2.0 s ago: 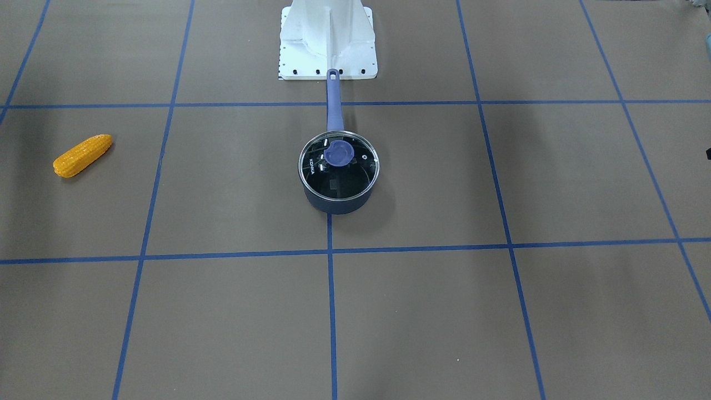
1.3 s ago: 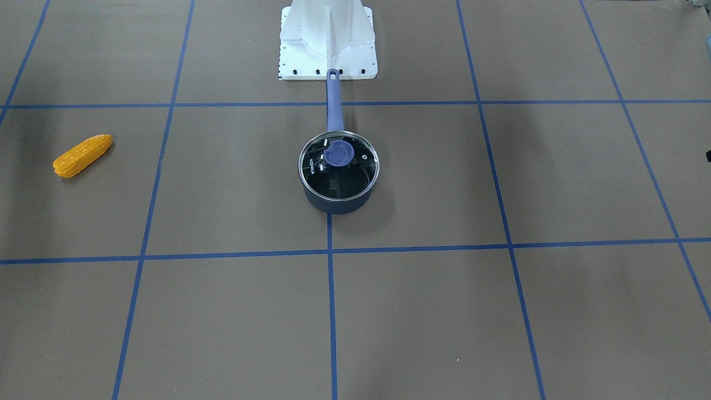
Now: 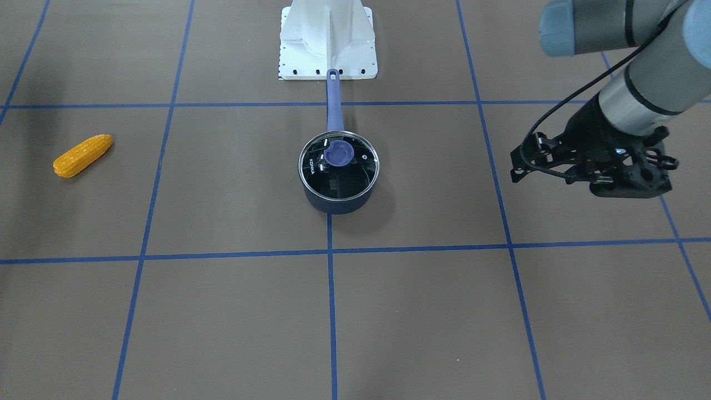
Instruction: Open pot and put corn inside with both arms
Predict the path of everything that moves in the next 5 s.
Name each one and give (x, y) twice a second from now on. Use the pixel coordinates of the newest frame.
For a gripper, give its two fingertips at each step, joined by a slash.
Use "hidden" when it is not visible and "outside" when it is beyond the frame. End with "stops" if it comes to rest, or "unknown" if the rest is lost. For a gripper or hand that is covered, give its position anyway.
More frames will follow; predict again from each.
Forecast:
robot's left gripper: (565, 181)/(516, 179) (468, 169)/(419, 169) (416, 155)/(369, 154) (390, 145)/(344, 143) (376, 139)/(331, 136) (375, 137)/(329, 134) (375, 136)/(330, 133) (376, 134)/(330, 131) (376, 134)/(331, 131) (376, 134)/(330, 131) (370, 137)/(326, 134)
robot's right gripper: outside outside (31, 152)/outside (71, 152)/(35, 141) (83, 160)/(49, 149) (91, 166)/(57, 156) (95, 165)/(62, 155) (94, 164)/(64, 156) (91, 164)/(73, 159) (93, 164)/(77, 160) (103, 165)/(87, 162)

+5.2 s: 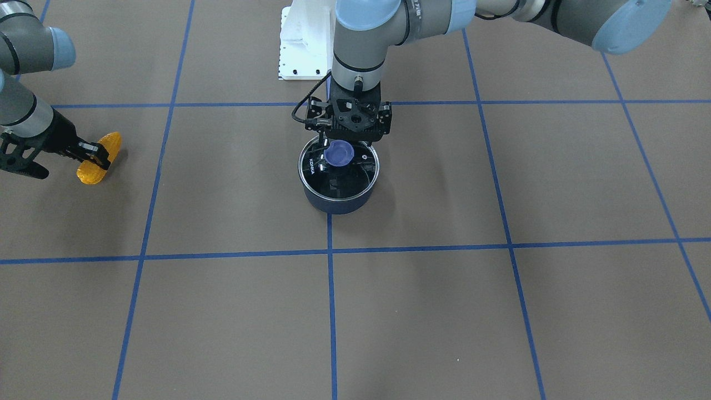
yellow corn cob: (100, 158) (108, 160) (116, 163) (123, 166) (130, 168) (132, 169) (137, 169) (149, 170) (188, 169) (238, 168) (274, 162)
glass lid with blue knob: (339, 164) (339, 164) (339, 164) (339, 164) (339, 164) (338, 164) (337, 163) (337, 159) (380, 168) (441, 182) (489, 191)
robot's left gripper: (367, 144)/(323, 141) (365, 151)/(322, 148) (362, 150)/(319, 146) (357, 160)/(315, 155) (356, 160)/(316, 155) (352, 157)/(316, 152) (351, 158)/(322, 154) (348, 150)/(320, 146) (382, 153)/(352, 147) (453, 173)/(422, 165) (522, 187)/(490, 177)
robot's right gripper: (107, 166)/(91, 163) (116, 168)/(99, 165) (123, 171)/(107, 168) (135, 176)/(119, 174) (140, 178)/(123, 176) (141, 178)/(124, 175) (142, 177)/(126, 175) (151, 178)/(134, 176) (202, 177)/(185, 177) (249, 168)/(231, 170) (300, 155)/(281, 158)

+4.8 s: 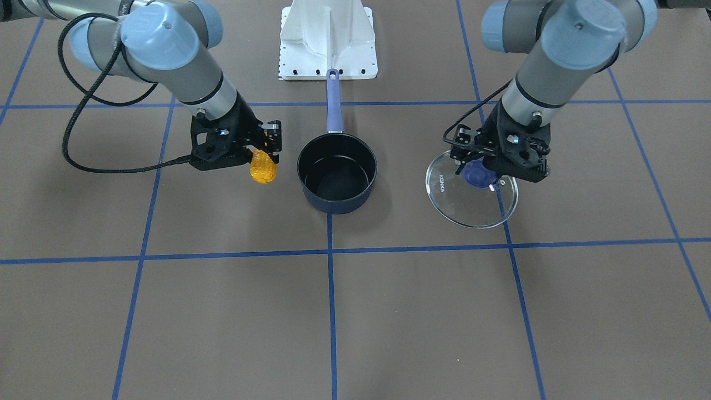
yellow corn cob: (263, 164) (286, 160) (308, 156) (325, 155) (324, 164) (324, 174) stops
glass lid with blue knob: (472, 189) (507, 194) (543, 199) (571, 204) (569, 206) (568, 208) (557, 206) (546, 203) stops
robot's left gripper: (490, 181)/(459, 172) (553, 189)/(522, 178) (583, 195)/(553, 184) (591, 199)/(563, 187) (597, 193)/(570, 183) (590, 202)/(563, 193) (576, 203)/(551, 194) (561, 199)/(536, 190) stops
robot's right gripper: (276, 161)/(256, 164) (318, 153)/(298, 156) (330, 152)/(311, 157) (336, 149)/(316, 154) (350, 141)/(313, 151) (352, 138)/(312, 150) stops

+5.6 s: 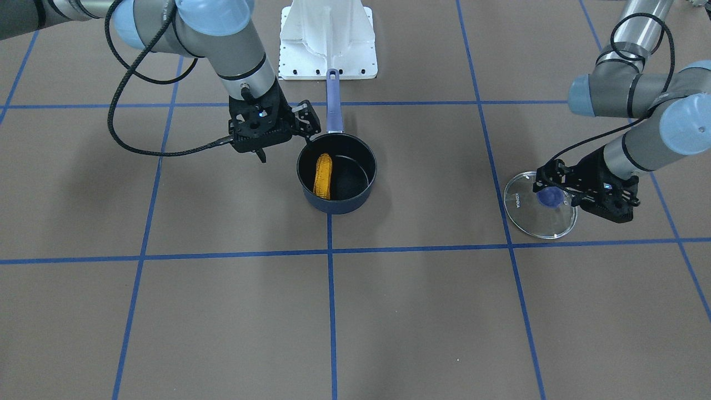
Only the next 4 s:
robot's left gripper: (569, 202)/(534, 189) (613, 213)/(574, 198) (689, 216)/(646, 199) outside outside outside outside outside outside
robot's right gripper: (311, 149)/(268, 160) (276, 169)/(231, 180) (202, 212)/(152, 223) (89, 237)/(36, 242) outside outside outside stops

